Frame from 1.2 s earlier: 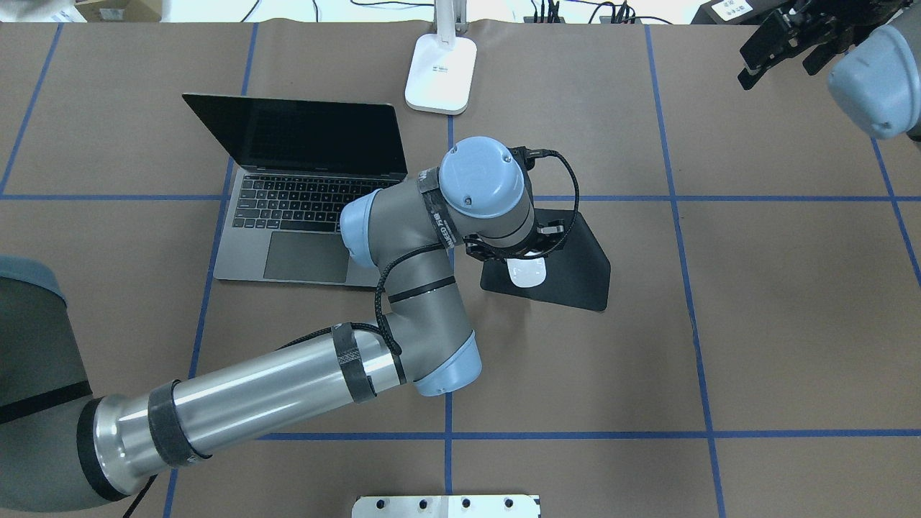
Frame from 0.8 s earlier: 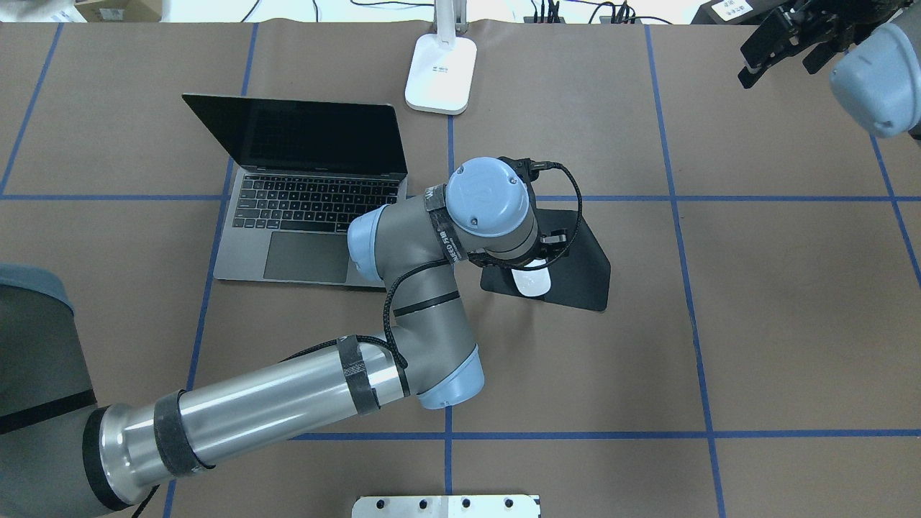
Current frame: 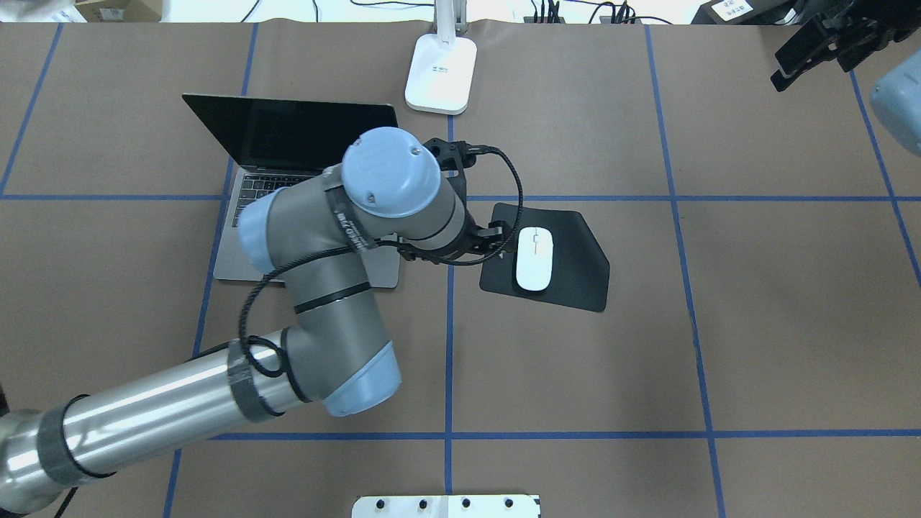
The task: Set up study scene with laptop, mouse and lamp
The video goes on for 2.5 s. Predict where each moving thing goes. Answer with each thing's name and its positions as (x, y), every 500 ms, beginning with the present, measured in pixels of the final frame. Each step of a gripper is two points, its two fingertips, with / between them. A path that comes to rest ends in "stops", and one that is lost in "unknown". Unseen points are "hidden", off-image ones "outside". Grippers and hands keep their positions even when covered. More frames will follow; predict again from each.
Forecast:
robot's left gripper: (438, 254)/(493, 250) (339, 250)/(400, 253) (188, 208)/(246, 221) outside/(42, 198) outside outside
robot's right gripper: (778, 86)/(840, 68) (815, 93)/(878, 74) (889, 95)/outside outside outside outside

